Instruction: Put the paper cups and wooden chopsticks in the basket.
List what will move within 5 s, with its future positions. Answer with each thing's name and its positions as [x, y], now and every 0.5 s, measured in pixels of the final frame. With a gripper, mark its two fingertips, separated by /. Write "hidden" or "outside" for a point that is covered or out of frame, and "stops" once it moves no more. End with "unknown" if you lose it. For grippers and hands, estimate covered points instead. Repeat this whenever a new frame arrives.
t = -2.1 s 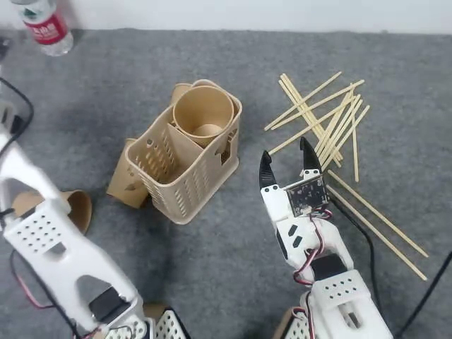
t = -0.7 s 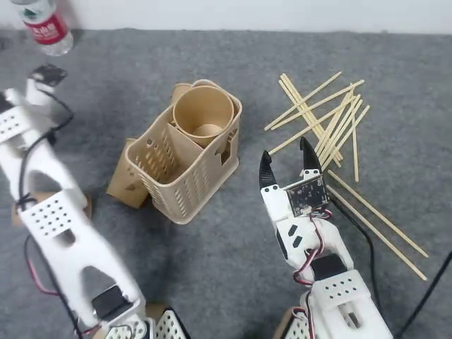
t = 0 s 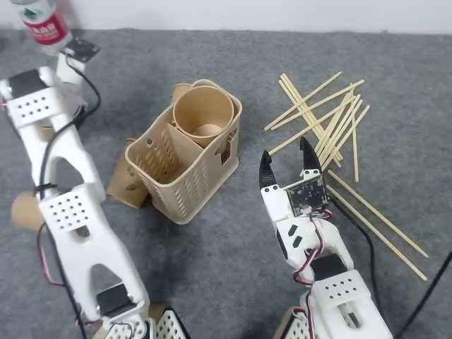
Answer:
brown paper cup: [56, 129] [66, 130] [120, 99] [174, 68] [186, 76] [180, 99] [185, 101] hidden [204, 117] stops
left gripper: [68, 127]/[73, 129] [77, 124]/[82, 126] [130, 109]/[134, 113] [182, 95]/[186, 100] [196, 102]/[200, 107] [191, 121]/[195, 126] [179, 116]/[216, 130] [184, 100]/[241, 116] [171, 92]/[223, 100] [97, 88]/[147, 84] [79, 95]/[123, 93]
right gripper: [266, 150]/[303, 137] [266, 150]/[303, 137] [274, 148]/[310, 137] [282, 146]/[316, 136] [286, 145]/[312, 138] stops

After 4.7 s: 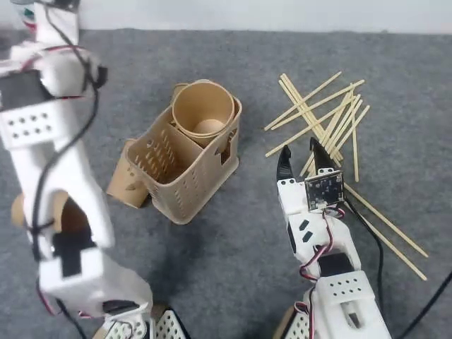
beige plastic basket: [186, 154] [186, 154] [186, 154] [186, 154] [186, 154] [186, 154] [186, 154] [186, 154] [204, 165] [216, 172] [215, 172]
brown paper cup: [204, 122] [204, 122] [204, 122] [204, 122] [204, 122] [204, 122] [204, 122] [204, 122] [231, 137] [249, 147] [249, 146]
brown paper cup: [204, 117] [204, 117] [204, 117] [204, 117] [204, 117] [204, 117] [204, 117] [204, 117] [234, 133] [254, 145] [253, 144]
brown paper cup with leaf print: [135, 174] [135, 174] [135, 174] [115, 181] [115, 197] [123, 206] [123, 200] [113, 175] [146, 126] [164, 80] [208, 88]
left gripper: [56, 86]/[107, 75] [93, 100]/[133, 105] [110, 125]/[143, 135] [74, 153]/[100, 156] [73, 188]/[100, 193] [68, 198]/[100, 203] [88, 189]/[105, 191] [90, 164]/[97, 164] [117, 123]/[123, 126] [132, 73]/[138, 75] [175, 61]/[186, 64]

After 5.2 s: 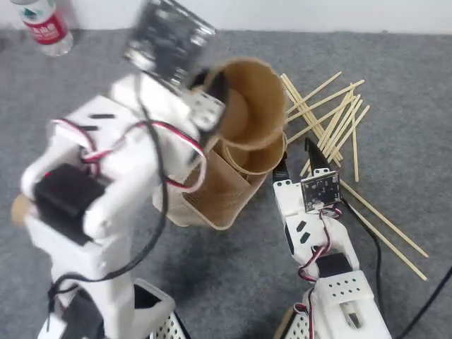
beige plastic basket: [215, 172] [215, 172] [215, 170] [216, 170] [211, 167] [192, 157] [189, 156] [185, 156] stops
brown paper cup: [249, 145] [249, 145] [249, 144] [249, 144] [243, 140] [214, 129] [208, 125] [202, 122] stops
brown paper cup: [253, 143] [253, 143] [254, 142] [254, 142] [247, 137] [216, 124] [209, 121] [201, 118] stops
brown paper cup with leaf print: [242, 106] [273, 124] [261, 105] [262, 109] [268, 125] [231, 107] [219, 104] [207, 102] [200, 109] stops
left gripper: [208, 69]/[222, 73] [244, 88]/[254, 92] [230, 75]/[242, 75] [232, 80]/[244, 80] [243, 103]/[251, 104] [205, 97]/[212, 100] [193, 97]/[201, 99] [181, 96]/[190, 98] [152, 92]/[194, 93] [95, 57]/[139, 49] [121, 68]/[162, 66]
right gripper: [281, 145]/[307, 138] [281, 145]/[307, 138] [282, 145]/[307, 138] [280, 146]/[306, 138] [271, 146]/[295, 138] [259, 139]/[272, 133] [241, 137]/[250, 133] [223, 135]/[229, 132] [220, 133]/[225, 131] [224, 141]/[228, 138] [234, 136]/[239, 134]

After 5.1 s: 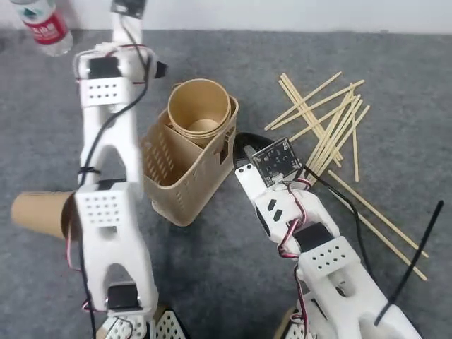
beige plastic basket: [185, 155] [198, 146] [198, 143] [197, 141] [197, 141] [197, 141] [197, 141] [200, 142] [214, 145] [223, 143] [225, 140]
brown paper cup: [201, 121] [208, 111] [212, 108] [214, 106] [214, 106] [214, 106] [214, 106] [217, 107] [230, 109] [236, 104] [237, 102]
brown paper cup: [201, 117] [208, 107] [212, 104] [214, 102] [214, 102] [214, 102] [214, 102] [218, 103] [231, 105] [238, 100] [238, 98]
brown paper cup with leaf print: [200, 112] [208, 101] [212, 98] [214, 96] [214, 96] [214, 96] [214, 96] [218, 97] [232, 99] [239, 94] [238, 92]
brown paper cup with leaf print: [188, 116] hidden hidden [188, 116] [188, 116] [188, 116] [188, 116] [188, 116] [186, 116] [179, 114] [163, 111]
left gripper: [126, 70]/[167, 69] [145, 81]/[182, 83] [119, 112]/[155, 114] [105, 123]/[141, 125] [108, 104]/[146, 105] [114, 99]/[153, 100] [122, 102]/[161, 105] [131, 107]/[170, 110] [148, 112]/[183, 116] [159, 108]/[193, 115] [156, 103]/[195, 108]
right gripper: [236, 136]/[241, 133] [237, 139]/[242, 136] [237, 139]/[242, 136] [243, 136]/[248, 133] [260, 126]/[265, 124] [261, 127]/[266, 125] [250, 134]/[255, 131] [242, 139]/[246, 136] [247, 135]/[252, 132] [258, 125]/[263, 122] [262, 119]/[267, 116]

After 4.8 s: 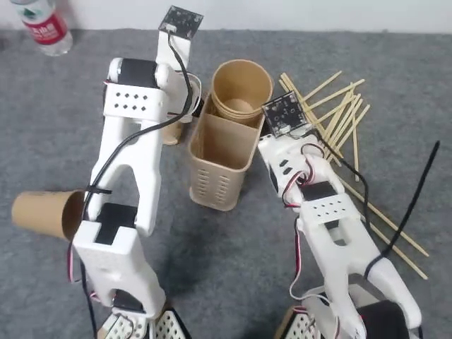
brown paper cup with leaf print: [172, 112] [150, 110] [148, 109] [148, 109] [145, 114] [124, 132] [103, 150] [85, 164] [84, 162] [85, 161] [101, 146]
left gripper: [162, 106]/[199, 112] [146, 98]/[190, 103] [113, 60]/[154, 54] [124, 77]/[149, 73] [140, 91]/[146, 92] [110, 109]/[117, 110] [80, 127]/[88, 128] [29, 149]/[51, 146] [31, 154]/[60, 152] [50, 163]/[75, 162] [78, 134]/[85, 133]
right gripper: [263, 119]/[268, 117] [261, 117]/[266, 115] [291, 110]/[296, 108] [292, 109]/[297, 107] [290, 110]/[295, 108] [291, 111]/[295, 109] [291, 111]/[296, 109] [290, 112]/[295, 109] [290, 112]/[295, 110] [288, 114]/[293, 112] [285, 114]/[290, 112]

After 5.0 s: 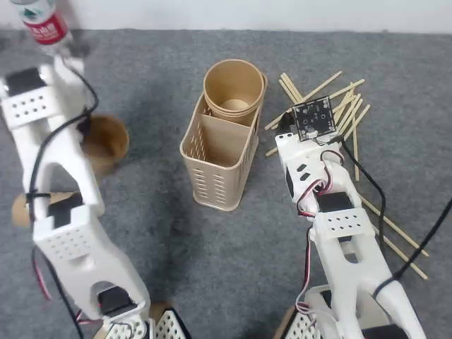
brown paper cup with leaf print: [101, 146] [157, 51] [216, 43] [235, 54] [234, 82] [234, 88] stops
brown paper cup: [52, 214] [52, 214] [52, 214] [52, 214] [52, 214] [52, 214] [52, 214] [52, 214] [52, 214] [50, 213] [47, 203]
left gripper: [78, 134]/[85, 133] [128, 53]/[135, 52] [182, 37]/[194, 36] [203, 53]/[214, 54] [188, 79]/[209, 80] [101, 99]/[155, 97] [27, 177]/[71, 173] [34, 200]/[78, 208] [45, 209]/[78, 218] [56, 213]/[71, 218] [55, 206]/[63, 209]

